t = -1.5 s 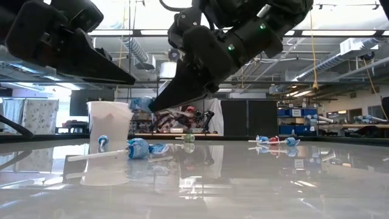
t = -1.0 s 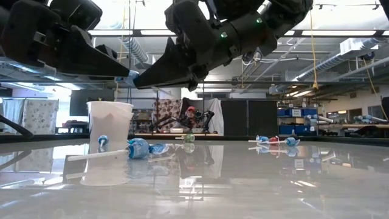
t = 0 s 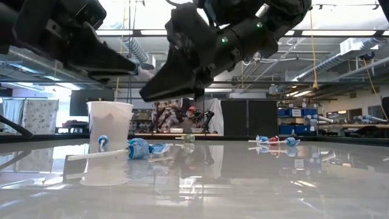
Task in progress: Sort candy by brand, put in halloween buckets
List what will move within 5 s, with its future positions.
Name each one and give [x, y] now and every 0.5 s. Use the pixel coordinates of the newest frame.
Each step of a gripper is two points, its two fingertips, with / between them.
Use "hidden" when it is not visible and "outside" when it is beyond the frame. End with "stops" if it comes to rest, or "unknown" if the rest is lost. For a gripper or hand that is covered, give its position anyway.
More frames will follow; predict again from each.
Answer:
blue lollipop: [103, 141] [103, 141] [103, 141] [103, 141] [102, 141] [102, 129] [102, 109] [88, 71] [83, 59] [79, 58] [75, 58]
robot's left gripper: [138, 73]/[135, 69] [88, 58]/[82, 53] outside outside outside outside outside [48, 43]/[29, 34] [82, 61]/[70, 58] [86, 60]/[76, 58] [83, 58]/[78, 57]
robot's right gripper: [142, 91]/[145, 96] [146, 99]/[155, 106] [123, 140]/[134, 145] [107, 121]/[118, 127] [98, 145]/[110, 147] [119, 152]/[119, 152] [122, 117]/[122, 117] [104, 70]/[104, 70] [95, 60]/[95, 60] [92, 57]/[92, 57] [96, 62]/[101, 63]

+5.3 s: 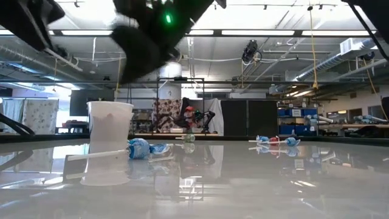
green lollipop: [187, 138] [187, 138] [187, 138] [188, 138] [188, 138] [188, 138] [188, 138] [188, 138] [188, 138] [188, 138] [181, 123]
robot's left gripper: [57, 53]/[50, 51] outside outside outside outside [37, 29]/[26, 22] [130, 80]/[132, 81] [174, 103]/[181, 102] [188, 133]/[195, 133] [187, 139]/[192, 140] [182, 131]/[185, 131]
robot's right gripper: [119, 81]/[127, 79] [170, 116]/[177, 114] [187, 139]/[197, 136] [193, 138]/[197, 136] [209, 142]/[209, 142] [217, 144]/[217, 144] [235, 124]/[235, 124] [242, 89]/[242, 89] [247, 92]/[248, 93] stops

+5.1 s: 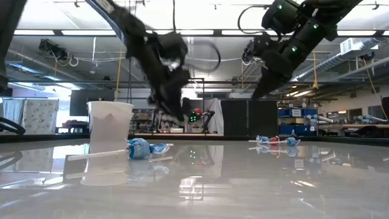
green lollipop: [179, 120] [157, 66] hidden hidden hidden hidden hidden hidden hidden hidden hidden
robot's left gripper: [179, 123]/[182, 123] [161, 72]/[162, 68] [108, 45]/[105, 35] [67, 7]/outside outside outside outside outside outside [69, 6]/outside [92, 45]/[90, 34]
robot's right gripper: [251, 98]/[252, 98] [262, 113]/[264, 112] [253, 108]/[256, 110] [246, 102]/[249, 105] [243, 97]/[246, 101] [244, 94]/[247, 98] [256, 112]/[261, 114] [267, 135]/[273, 135] [258, 130]/[262, 127] [272, 139]/[272, 136] [270, 149]/[267, 146]

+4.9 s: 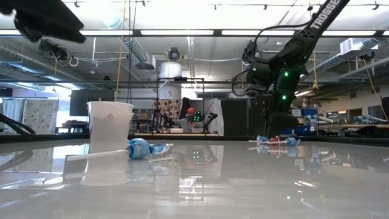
blue lollipop: [261, 139] [257, 139] [222, 107] [200, 67] [196, 59] [196, 60] [170, 27] hidden hidden hidden hidden
blue lollipop: [263, 141] [260, 141] [252, 142] [249, 142] [249, 142] [249, 142] [249, 142] [249, 142] [249, 142] [248, 142] [235, 126]
robot's left gripper: [86, 38]/[84, 26] [118, 69]/[121, 61] [139, 87]/[147, 79] [179, 71]/[187, 67] [197, 55]/[208, 49] [197, 55]/[207, 51] [185, 35]/[190, 34] outside outside outside outside
robot's right gripper: [271, 149]/[269, 146] [267, 148]/[267, 148] [227, 115]/[227, 115] [199, 69]/[199, 69] [200, 68]/[200, 68] [200, 67]/[200, 67] [207, 85]/[207, 85] [246, 131]/[245, 128] [251, 141]/[251, 139] [257, 147]/[257, 146] [251, 142]/[251, 142]

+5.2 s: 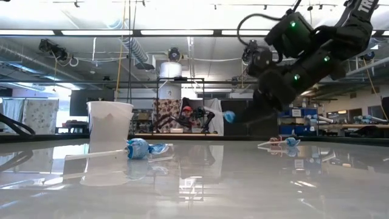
blue lollipop: [226, 115] [219, 87] [212, 59] [205, 31] [206, 31] [207, 30] [194, 33] [178, 35] [145, 16] [115, 2] hidden
red lollipop: [273, 141] [273, 141] [273, 141] [273, 141] [273, 141] [273, 141] [273, 141] [273, 141] [273, 141] [270, 142] [265, 142]
robot's left gripper: outside outside outside [148, 28]/[150, 4] [186, 36]/[194, 18] [208, 21]/[212, 11] [202, 33]/[202, 32] [182, 31]/[183, 31] [159, 16]/[160, 15] outside outside
robot's right gripper: [237, 126]/[237, 126] [223, 96]/[223, 96] [213, 74]/[213, 74] [207, 43]/[207, 43] [209, 37]/[209, 38] [210, 41]/[210, 41] [210, 49]/[210, 49] [241, 124]/[244, 121] [267, 128]/[266, 127] [272, 151]/[267, 147] [264, 148]/[264, 148]

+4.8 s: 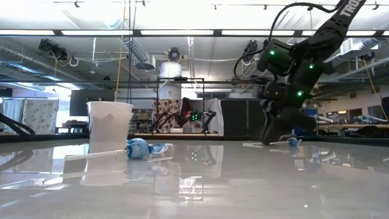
red lollipop: [267, 142] [261, 142] [222, 145] stops
blue lollipop: [145, 145] [145, 145] [145, 145] [145, 145] [145, 145] [145, 145] [145, 145] [139, 145] [127, 130] [109, 91] hidden
robot's left gripper: outside outside [42, 12]/outside [111, 9]/outside [151, 64]/[154, 59] [178, 95]/[185, 95] [173, 121]/[182, 121] [148, 154]/[156, 152] [143, 156]/[145, 157] [133, 105]/[133, 105] outside
robot's right gripper: [268, 149]/[266, 147] [254, 141]/[254, 141] [221, 81]/[221, 81] [242, 127]/[235, 125] [236, 147]/[230, 144] [234, 140]/[228, 140] [230, 135]/[227, 135] [222, 125]/[221, 126] stops

